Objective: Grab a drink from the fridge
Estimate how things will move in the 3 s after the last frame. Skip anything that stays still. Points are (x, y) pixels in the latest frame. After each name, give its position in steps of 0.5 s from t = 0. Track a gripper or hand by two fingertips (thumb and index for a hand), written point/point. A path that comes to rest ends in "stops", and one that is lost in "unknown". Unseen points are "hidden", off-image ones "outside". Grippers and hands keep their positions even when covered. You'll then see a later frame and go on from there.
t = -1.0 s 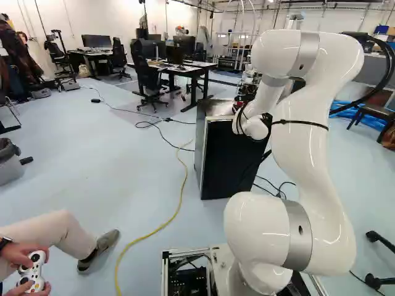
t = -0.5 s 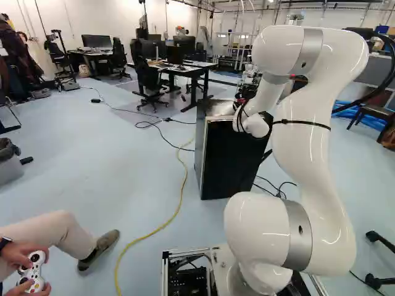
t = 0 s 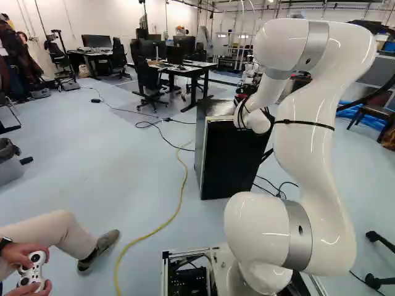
white game controller: (33, 271) (32, 274) (25, 275) (11, 279) (1, 279) (1, 262) (1, 253)
hand on the left: (31, 266)/(47, 261) (39, 264)/(47, 263) (34, 266)/(41, 266) (21, 274)/(27, 276) (1, 279)/(9, 288) outside outside
hand on the right: (39, 284)/(49, 281) (41, 284)/(47, 284) (37, 284)/(42, 286) outside outside outside outside
robot's right gripper: (236, 96)/(244, 96) (235, 96)/(243, 96) (232, 97)/(240, 96) (226, 99)/(235, 99) (219, 107)/(228, 106) (215, 117)/(224, 117) (212, 126)/(222, 126)

